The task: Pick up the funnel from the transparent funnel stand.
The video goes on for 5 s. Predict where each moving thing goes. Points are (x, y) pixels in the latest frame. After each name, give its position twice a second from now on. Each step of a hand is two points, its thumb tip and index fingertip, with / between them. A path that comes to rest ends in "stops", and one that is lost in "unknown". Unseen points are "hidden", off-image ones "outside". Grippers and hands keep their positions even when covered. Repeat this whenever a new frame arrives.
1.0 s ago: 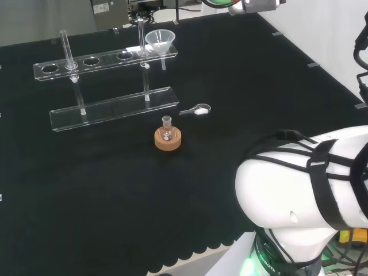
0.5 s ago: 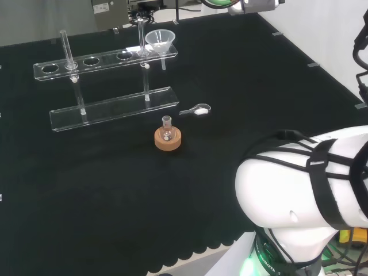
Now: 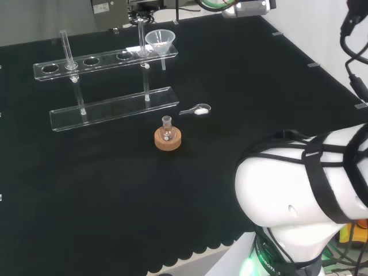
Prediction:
white five-fingered robot hand: outside outside outside outside (162, 20)/(172, 7) (153, 34)/(164, 14) (152, 42)/(161, 20) (154, 45)/(162, 22) (154, 44)/(162, 22) (153, 45)/(161, 22) (152, 49)/(160, 25)

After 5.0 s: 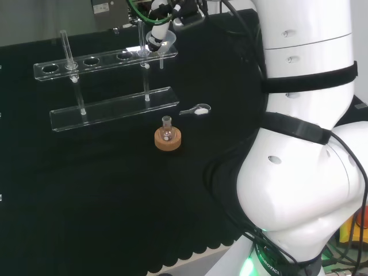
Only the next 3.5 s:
clear plastic funnel: (161, 44) (161, 44) (161, 44) (161, 42) (160, 40) (160, 36) (162, 23) (164, 13)
white five-fingered robot hand: (152, 49)/(160, 25) (154, 52)/(160, 28) (155, 54)/(159, 31) (156, 53)/(159, 32) (158, 52)/(159, 32) (159, 48)/(160, 30) (162, 36)/(162, 17) (164, 26)/(163, 7)

